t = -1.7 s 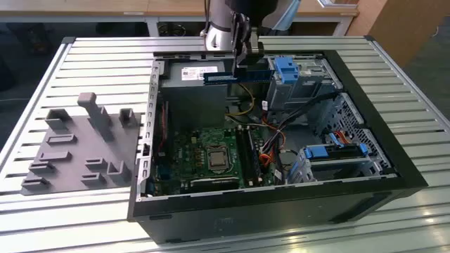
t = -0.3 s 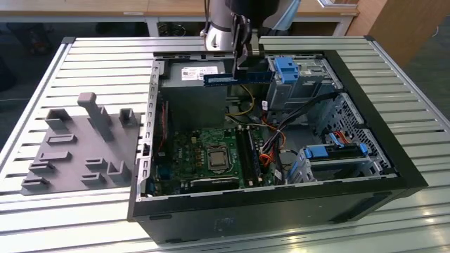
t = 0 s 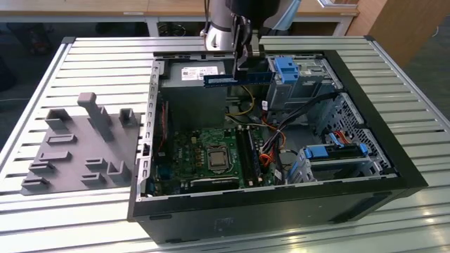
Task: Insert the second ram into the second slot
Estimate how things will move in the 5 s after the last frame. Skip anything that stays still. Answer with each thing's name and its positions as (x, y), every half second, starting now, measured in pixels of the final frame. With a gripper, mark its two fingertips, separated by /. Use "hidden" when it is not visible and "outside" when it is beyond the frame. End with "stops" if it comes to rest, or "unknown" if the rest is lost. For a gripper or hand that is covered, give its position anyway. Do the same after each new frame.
blue RAM stick: (239, 79) (239, 80) (239, 81) (240, 82) (240, 83) (240, 84) (240, 86) (240, 87) (240, 88) stops
gripper: (240, 77)/(240, 77) (240, 78)/(240, 78) (240, 79)/(240, 79) (240, 80)/(241, 80) (241, 81)/(241, 81) (241, 81)/(241, 82) (241, 83)/(241, 83) (241, 84)/(242, 85) (242, 85)/(242, 86) stops

